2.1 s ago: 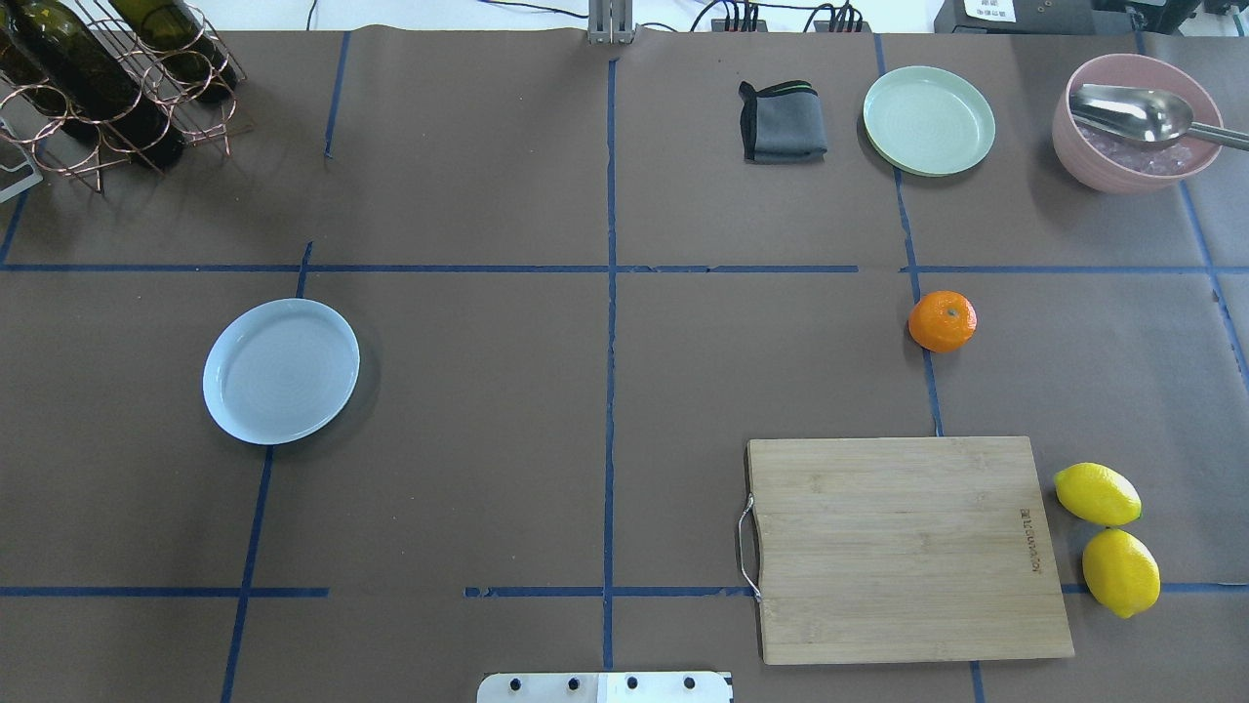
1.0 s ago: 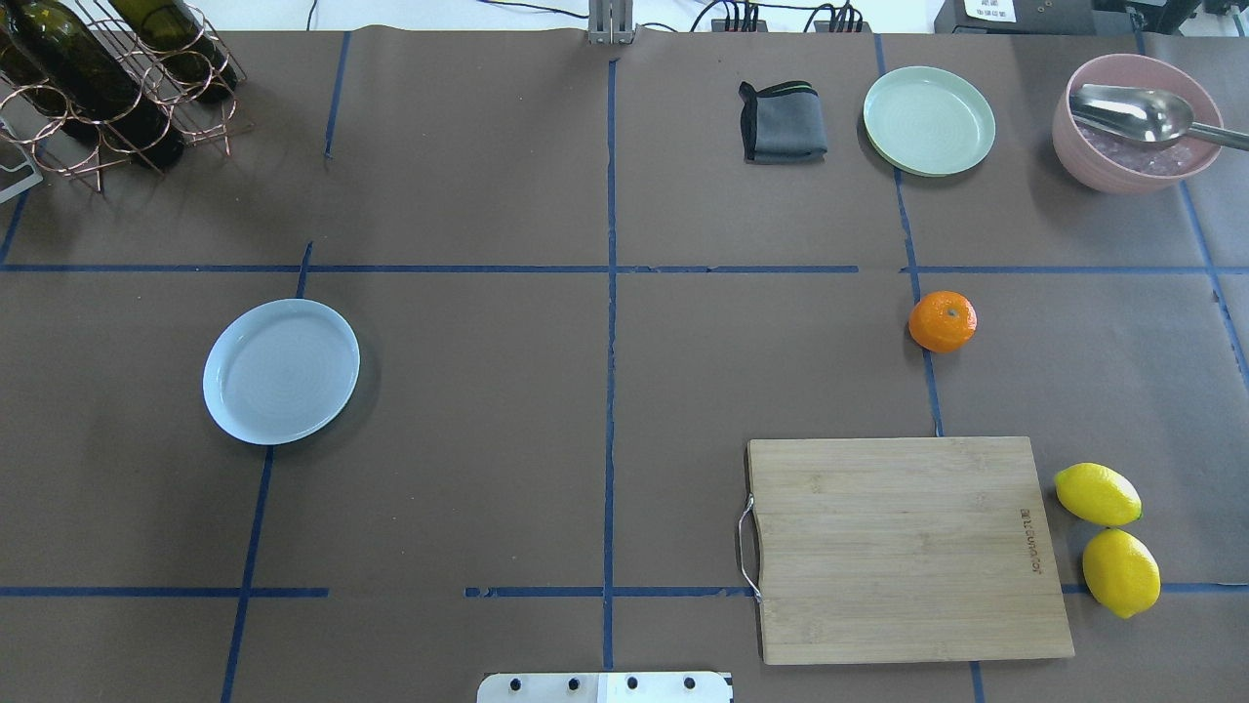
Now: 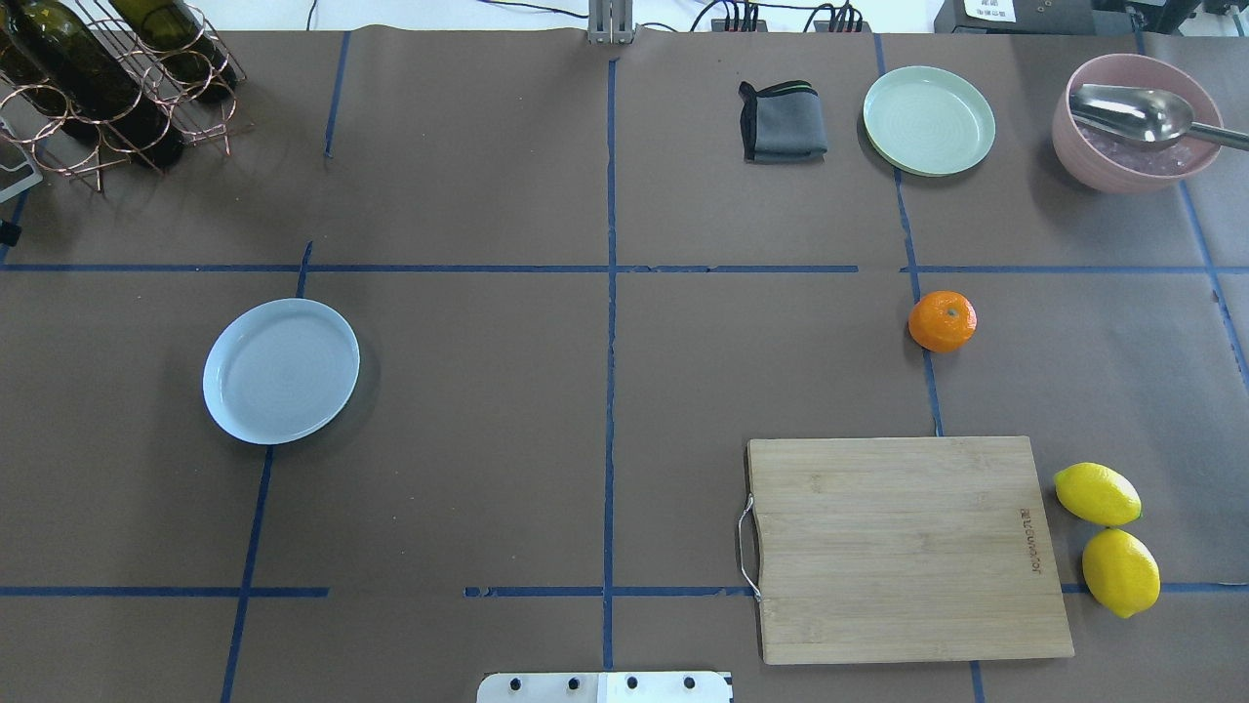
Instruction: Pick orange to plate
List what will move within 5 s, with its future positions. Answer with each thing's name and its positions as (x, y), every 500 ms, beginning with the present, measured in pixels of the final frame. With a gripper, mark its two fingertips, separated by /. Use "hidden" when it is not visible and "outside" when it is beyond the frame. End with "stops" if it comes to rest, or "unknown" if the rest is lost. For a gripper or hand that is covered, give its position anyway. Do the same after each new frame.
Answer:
light blue plate: (281, 371) (281, 371) (281, 371) (281, 371) (281, 371) (281, 371) (281, 371) (282, 372) (288, 348) (323, 300) (441, 306)
robot's left gripper: outside/(14, 239) (21, 274)/(94, 279) (91, 339)/(158, 334) (131, 371)/(198, 366) (158, 372)/(225, 368) (178, 375)/(238, 373) (197, 377)/(233, 376) (214, 376)/(220, 376) (209, 361)/(211, 361) (235, 268)/(237, 268) (345, 237)/(347, 236)

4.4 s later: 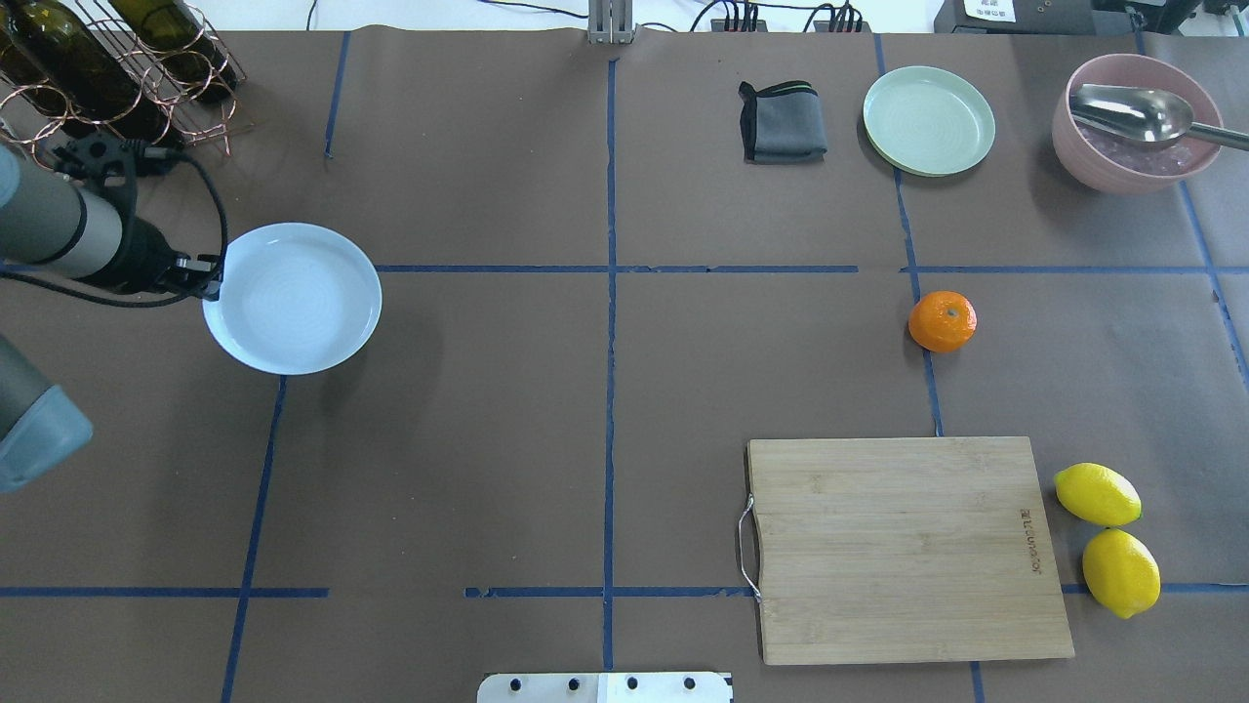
light blue plate: (293, 299) (411, 305) (529, 311) (597, 322) (606, 338) (614, 354) stops
robot's left gripper: (215, 291)/(217, 291) (308, 235)/(310, 234) (461, 292)/(463, 291) (539, 366)/(541, 365) (536, 370)/(540, 369) (495, 340)/(536, 323) (434, 310)/(502, 290) (359, 258)/(436, 255) (279, 221)/(359, 231) (264, 217)/(345, 228) (264, 218)/(344, 229)
robot's right gripper: outside outside outside outside outside (1236, 230)/outside (1109, 250)/(1183, 250) (989, 294)/(1062, 290) (930, 314)/(1003, 307) (908, 311)/(979, 304) (911, 316)/(981, 308)

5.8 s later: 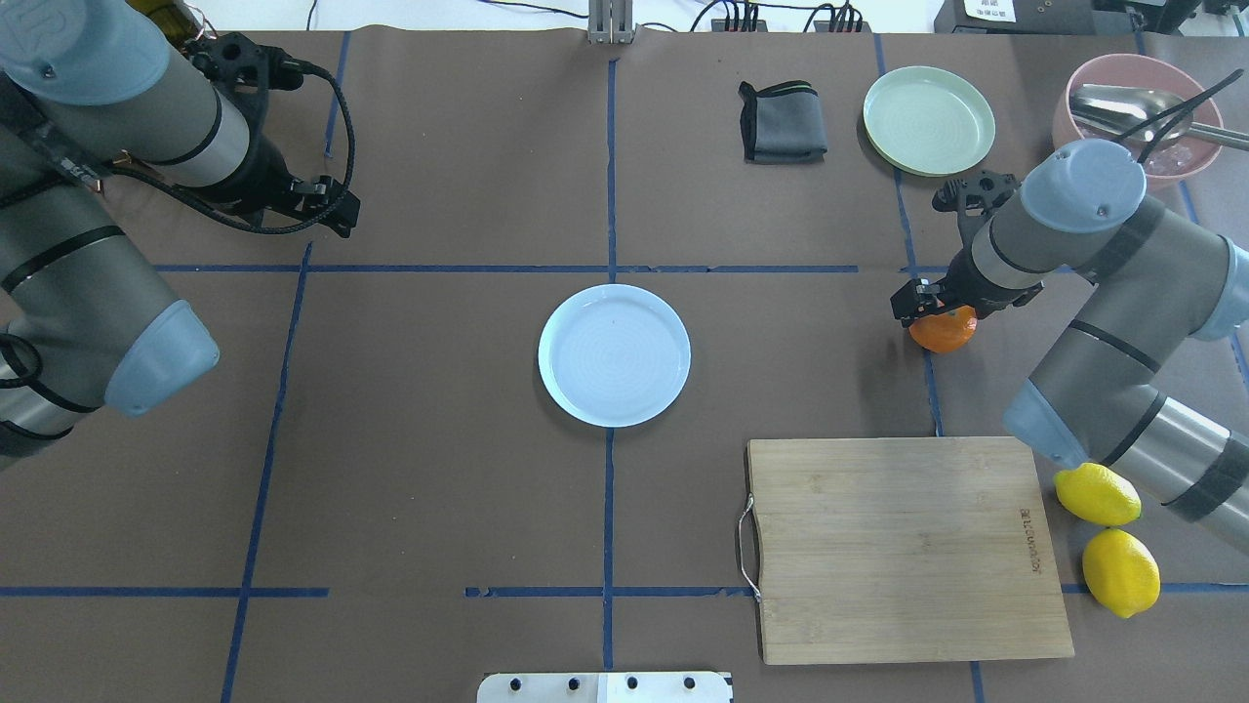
orange: (943, 320) (939, 321) (915, 310) (844, 289) (725, 302) (655, 332) (620, 342) stops
robot's left gripper: (264, 218)/(344, 229) (264, 219)/(344, 230) (262, 217)/(343, 227) (241, 202)/(321, 219) (160, 203)/(237, 229) (92, 195)/(169, 224) (70, 195)/(146, 225) (64, 199)/(140, 231) (33, 192)/(108, 225) outside outside
robot's right gripper: (904, 320)/(972, 313) (901, 325)/(968, 317) (895, 318)/(949, 311) (817, 286)/(873, 282) (691, 300)/(749, 299) (625, 330)/(681, 326) (593, 343)/(649, 338) (580, 336)/(650, 330) (638, 283)/(715, 276) (825, 233)/(904, 218) (1054, 220)/(1125, 199)

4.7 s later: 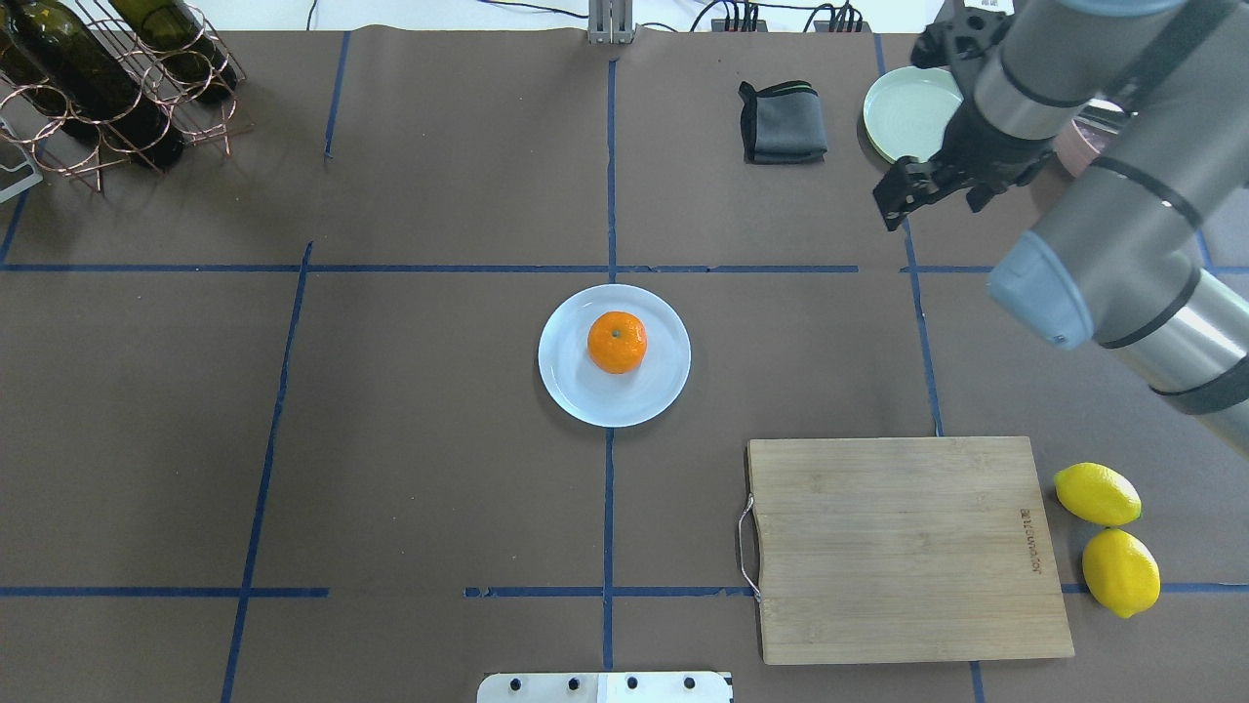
robot's right gripper: (891, 225)/(968, 207) (1121, 220)/(1188, 199) outside outside outside outside outside outside outside outside outside

